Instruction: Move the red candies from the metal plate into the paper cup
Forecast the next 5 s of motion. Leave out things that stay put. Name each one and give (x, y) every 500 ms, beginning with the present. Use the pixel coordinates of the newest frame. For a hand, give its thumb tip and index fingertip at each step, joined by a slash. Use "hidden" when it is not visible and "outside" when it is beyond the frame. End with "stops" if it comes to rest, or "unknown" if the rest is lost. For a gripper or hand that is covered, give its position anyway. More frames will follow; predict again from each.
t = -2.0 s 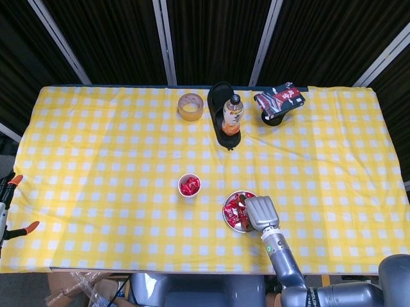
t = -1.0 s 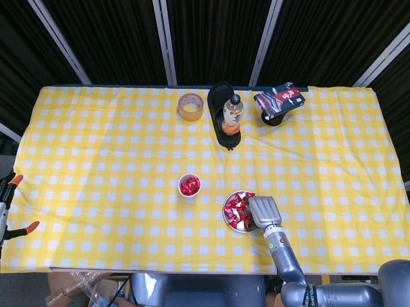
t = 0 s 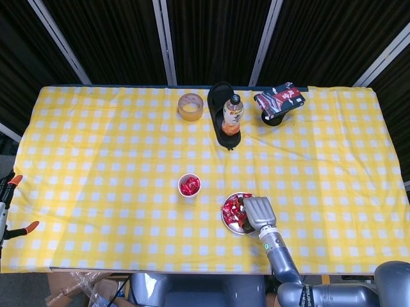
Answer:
red wrapped candy: (240, 214) (241, 211) (239, 207) (228, 196) (200, 192) (189, 188) stops
right robot hand: (243, 220)/(240, 206) (242, 217)/(241, 205) (239, 211)/(237, 202) (230, 200)/(227, 192) (203, 195)/(199, 188) (194, 193)/(190, 184) (192, 189)/(186, 174) (204, 194)/(198, 178) (230, 216)/(225, 197) (236, 225)/(233, 209) (236, 229)/(234, 214)

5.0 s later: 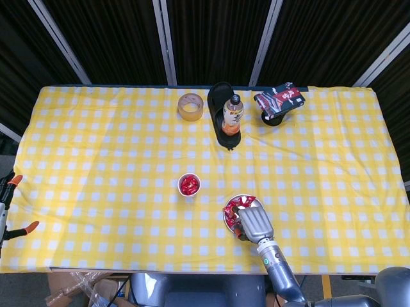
red wrapped candy: (229, 210) (233, 216) (231, 216) (229, 212) (209, 197) (196, 186) (191, 183) stops
right robot hand: (236, 229)/(234, 214) (238, 228)/(237, 214) (235, 225)/(234, 216) (232, 215)/(231, 208) (212, 200)/(211, 192) (200, 190)/(199, 182) (193, 187)/(190, 177) (201, 185)/(197, 173) (223, 207)/(218, 194) (230, 223)/(226, 209) (232, 224)/(228, 209)

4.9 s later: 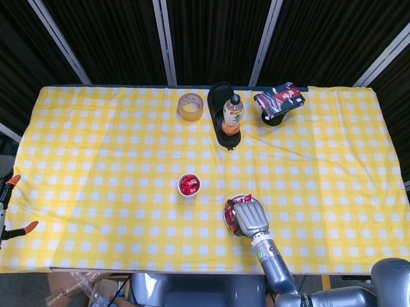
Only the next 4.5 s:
red wrapped candy: (231, 219) (231, 218) (233, 219) (233, 219) (233, 218) (231, 211) (217, 199) (201, 192) (192, 188) (190, 187)
right robot hand: (231, 224)/(227, 209) (233, 224)/(230, 210) (233, 225)/(229, 212) (233, 224)/(229, 212) (233, 224)/(232, 213) (230, 215)/(229, 206) (217, 203)/(215, 195) (201, 195)/(199, 187) (192, 190)/(188, 179) (190, 187)/(184, 172)

